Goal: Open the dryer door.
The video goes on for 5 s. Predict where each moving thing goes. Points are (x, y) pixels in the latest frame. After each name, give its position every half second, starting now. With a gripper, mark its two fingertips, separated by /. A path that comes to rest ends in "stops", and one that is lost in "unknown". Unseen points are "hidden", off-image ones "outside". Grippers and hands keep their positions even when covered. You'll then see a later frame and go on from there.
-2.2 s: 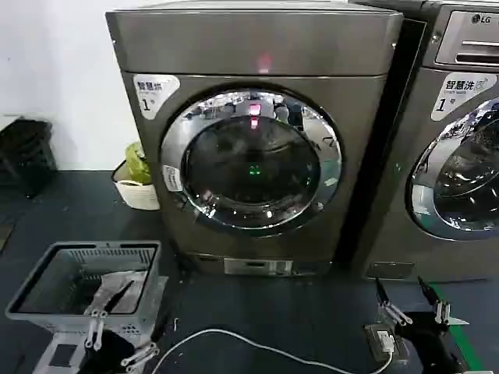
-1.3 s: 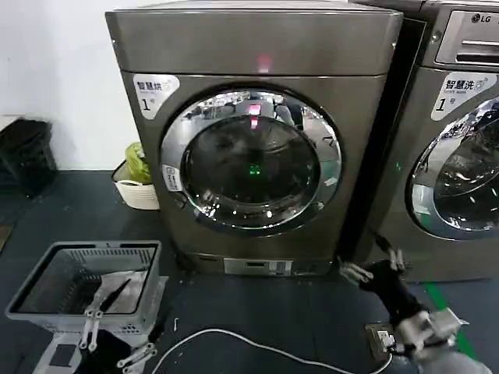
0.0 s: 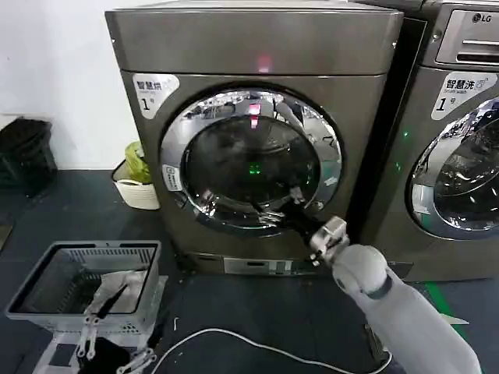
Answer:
round chrome-rimmed glass dryer door: (251, 161) (251, 161) (251, 161) (251, 161) (251, 161) (251, 161) (249, 167) (247, 175) (244, 184) (250, 195) (257, 207)
left gripper: (127, 284)/(164, 320) (125, 284)/(162, 320) (123, 284)/(160, 321) (122, 284)/(159, 321) (122, 284)/(159, 322) (122, 285)/(158, 322) (99, 284)/(141, 321) (62, 282)/(112, 320) (25, 280)/(83, 318) (60, 242)/(107, 273) (96, 204)/(131, 229)
right gripper: (251, 203)/(278, 182) (227, 200)/(254, 180) (209, 198)/(235, 177) (194, 196)/(221, 175) (182, 195)/(206, 173) (170, 194)/(191, 172) (165, 208)/(182, 181) (165, 232)/(178, 198) (165, 256)/(173, 215) (206, 269)/(211, 224) (246, 283)/(249, 233)

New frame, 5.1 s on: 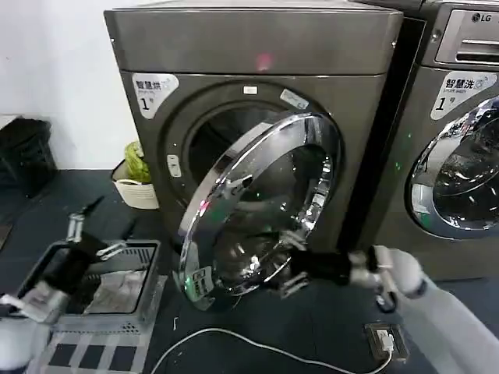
round chrome-rimmed glass dryer door: (258, 209) (258, 209) (262, 216) (309, 238) (373, 244) (430, 224) (431, 211) stops
left gripper: (103, 196)/(136, 220) (167, 191)/(193, 226) (218, 186)/(239, 229) (270, 191)/(291, 241) (334, 200)/(352, 248) (398, 200)/(412, 239) (402, 199)/(419, 240) (380, 231)/(391, 278) (290, 254)/(297, 279) (201, 270)/(205, 277) (148, 266)/(150, 274)
right gripper: (254, 286)/(257, 235) (363, 265)/(387, 230) outside outside outside outside outside outside outside outside outside

